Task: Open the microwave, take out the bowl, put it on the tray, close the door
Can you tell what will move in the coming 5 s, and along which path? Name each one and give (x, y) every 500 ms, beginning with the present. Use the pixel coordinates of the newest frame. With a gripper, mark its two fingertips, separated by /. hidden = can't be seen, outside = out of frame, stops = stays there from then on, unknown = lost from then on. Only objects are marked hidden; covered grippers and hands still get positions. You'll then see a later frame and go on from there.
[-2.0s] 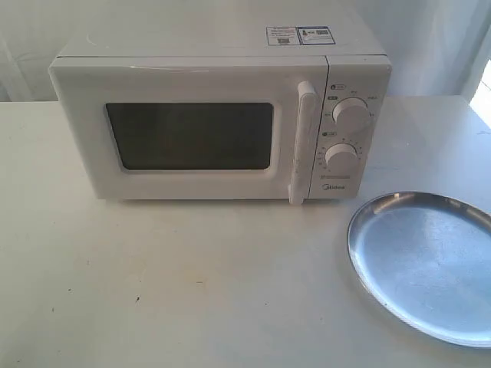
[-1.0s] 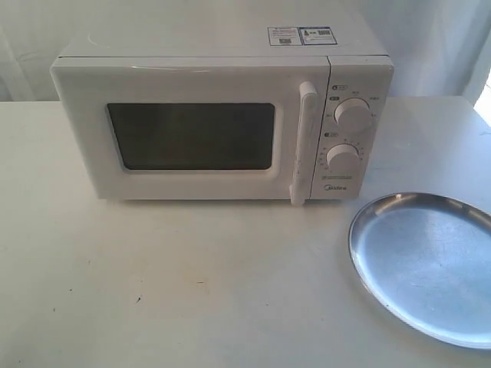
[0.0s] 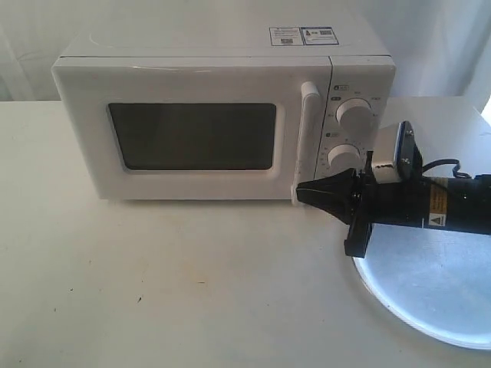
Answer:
white microwave door: (193, 130) (193, 130) (193, 130) (192, 136) (190, 145) (188, 150) (183, 161) (170, 176) (115, 198) (51, 219) (51, 219)
cream bowl: hidden hidden hidden hidden hidden hidden hidden (206, 127) (200, 129) (195, 129) (210, 120)
robot's right gripper: (302, 189)/(302, 189) (312, 157)/(320, 142) (268, 168)/(286, 142) (261, 173)/(277, 145) (258, 186)/(260, 178) (265, 190)/(273, 161) (288, 163)/(296, 142) (358, 26)/(358, 25) (243, 169)/(244, 168) (170, 149)/(195, 114) (186, 139)/(188, 136)

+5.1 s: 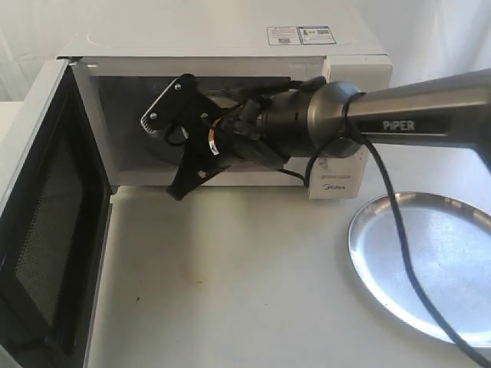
white microwave door: (51, 219) (51, 219) (51, 219) (51, 219) (51, 219) (105, 185) (160, 151) (193, 130) stops
cream bowl: (213, 119) (404, 228) hidden (404, 215) stops
robot's right gripper: (189, 147)/(191, 144) (364, 262)/(366, 258) (371, 221)/(373, 218) (358, 227)/(378, 202) (149, 157)/(149, 156) outside outside (207, 26)/(207, 26) (312, 7)/(312, 7) (312, 106)/(312, 106) (289, 159)/(289, 158)

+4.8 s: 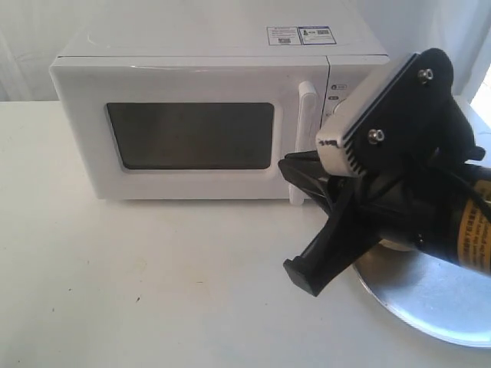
robot's right gripper: (291, 158)/(291, 158) (295, 153)/(295, 153) outside outside outside outside outside outside stops

